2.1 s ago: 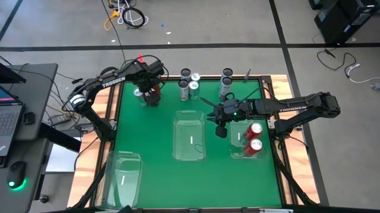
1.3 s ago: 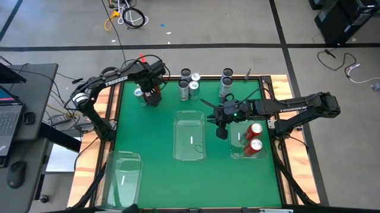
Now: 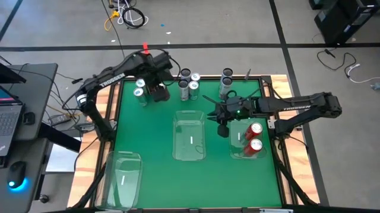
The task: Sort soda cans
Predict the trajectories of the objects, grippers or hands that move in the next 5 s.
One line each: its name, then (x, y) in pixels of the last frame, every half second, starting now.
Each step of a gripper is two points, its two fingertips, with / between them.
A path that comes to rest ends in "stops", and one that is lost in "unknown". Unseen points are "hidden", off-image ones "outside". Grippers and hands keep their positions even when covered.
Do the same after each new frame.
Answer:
red soda can: (162, 91) (175, 114) (186, 131) stops
robot's left gripper: (158, 83)/(161, 91) (171, 106)/(171, 115) (185, 123)/(182, 131) (185, 123)/(183, 134) (187, 120)/(184, 131) (186, 114)/(186, 124) (177, 105)/(178, 114) (174, 103)/(175, 112) stops
robot's right gripper: (208, 119)/(208, 116) (209, 122)/(210, 119) (210, 128)/(210, 126) (209, 130)/(209, 127) (210, 129)/(210, 126) (213, 129)/(213, 126) (191, 133)/(191, 127) (180, 138)/(184, 123) (179, 132)/(182, 123) (182, 127)/(183, 123) (180, 136)/(184, 123)

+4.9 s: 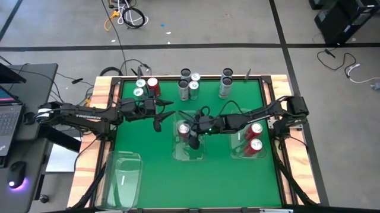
red soda can: (184, 133) (184, 131) (184, 132) (188, 129) (193, 125) (208, 121) (234, 118) (239, 123) (237, 129) (237, 137) (237, 143)
robot's right gripper: (181, 135)/(184, 124) (179, 134)/(184, 121) (178, 139)/(181, 125) (180, 135)/(184, 121) (179, 133)/(183, 123) (210, 118)/(217, 109) (228, 119)/(238, 113) (234, 121)/(244, 115) (231, 130)/(240, 123) (233, 137)/(240, 129) (232, 145)/(239, 137)

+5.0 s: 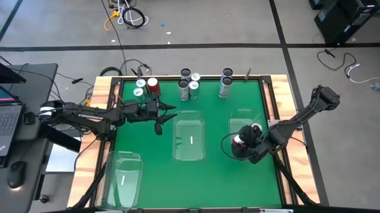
robot's left gripper: (177, 107)/(177, 114) (177, 108)/(177, 114) (177, 108)/(177, 114) (175, 97)/(177, 103) (159, 81)/(159, 81) (155, 80)/(156, 80) (153, 76)/(157, 80) (150, 75)/(158, 83) (148, 76)/(156, 82) (148, 78)/(156, 85) (149, 80)/(157, 87)
robot's right gripper: (232, 145)/(239, 137) (232, 149)/(239, 139) (231, 150)/(237, 140) (220, 138)/(224, 130) (211, 123)/(212, 119) (211, 122)/(212, 118) (211, 122)/(213, 118) (211, 125)/(212, 120) stops

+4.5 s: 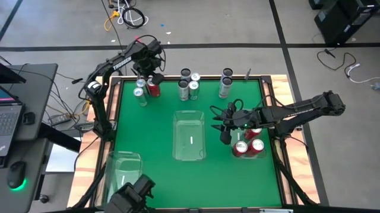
red soda can: (154, 87) (155, 87) (156, 86) (159, 81) (168, 74) (193, 89) (215, 108) (225, 115) (227, 115) (227, 116) (227, 118)
robot's left gripper: (148, 78)/(156, 85) (149, 80)/(157, 87) (153, 79)/(159, 85) (153, 73)/(159, 79) (161, 64)/(166, 71) (188, 81)/(191, 90) (210, 99)/(211, 109) (221, 106)/(220, 116) (222, 105)/(223, 115) (222, 105)/(222, 115) (223, 108)/(223, 119)
robot's right gripper: (211, 126)/(213, 120) (211, 126)/(213, 119) (211, 126)/(213, 119) (211, 126)/(213, 119) (217, 122)/(219, 115) (237, 112)/(239, 108) (248, 110)/(251, 106) (263, 112)/(268, 109) (264, 113)/(268, 111) (264, 112)/(264, 112) (255, 114)/(255, 114)

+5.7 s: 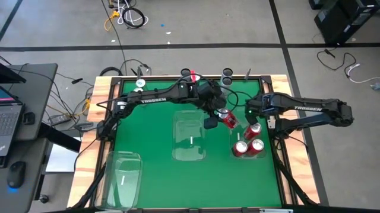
red soda can: (239, 149) (239, 154) (239, 154) (239, 154) (239, 154) (238, 154) (237, 155) stops
red soda can: (228, 118) (225, 120) (228, 125) (229, 129) (229, 131) (229, 134) (228, 137) (227, 137) (227, 138) (226, 140) (227, 142)
red soda can: (252, 131) (248, 133) (248, 133) (248, 133) (248, 133) (244, 133) (241, 132) (239, 132) (237, 132) stops
clear plastic tray: (247, 134) (243, 137) (243, 137) (243, 137) (243, 137) (241, 137) (238, 138) (237, 138) stops
robot's left gripper: (223, 109)/(223, 119) (221, 110)/(221, 121) (226, 118)/(224, 129) (226, 121)/(225, 132) (226, 122)/(225, 133) (226, 126)/(225, 136) (226, 127)/(225, 137) (226, 128)/(225, 138) (226, 128)/(224, 139) (227, 130)/(225, 141) (228, 133)/(227, 144)
robot's right gripper: (260, 112)/(260, 112) (253, 113)/(253, 113) (253, 107)/(253, 107) (248, 103)/(248, 103) (239, 125)/(239, 125) (228, 132)/(228, 132) (229, 134)/(229, 134) (228, 133)/(228, 133) (229, 136)/(229, 136) (230, 137)/(230, 137) (230, 140)/(230, 140)

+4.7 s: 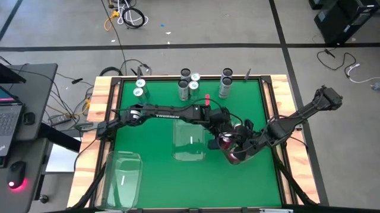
robot's left gripper: (227, 132)/(226, 143) (229, 132)/(227, 145) (228, 128)/(226, 140) (228, 128)/(227, 134) (228, 136)/(227, 142) (227, 134)/(226, 141) (226, 130)/(224, 141) (222, 123)/(222, 123) (225, 114)/(225, 114) (229, 104)/(229, 104) (238, 101)/(238, 101)
robot's right gripper: (230, 139)/(230, 139) (229, 140)/(229, 140) (230, 137)/(230, 136) (231, 129)/(231, 127) (230, 134)/(230, 132) (230, 136)/(230, 134) (230, 135)/(230, 133) (231, 120)/(232, 119) (229, 114)/(229, 114) stops

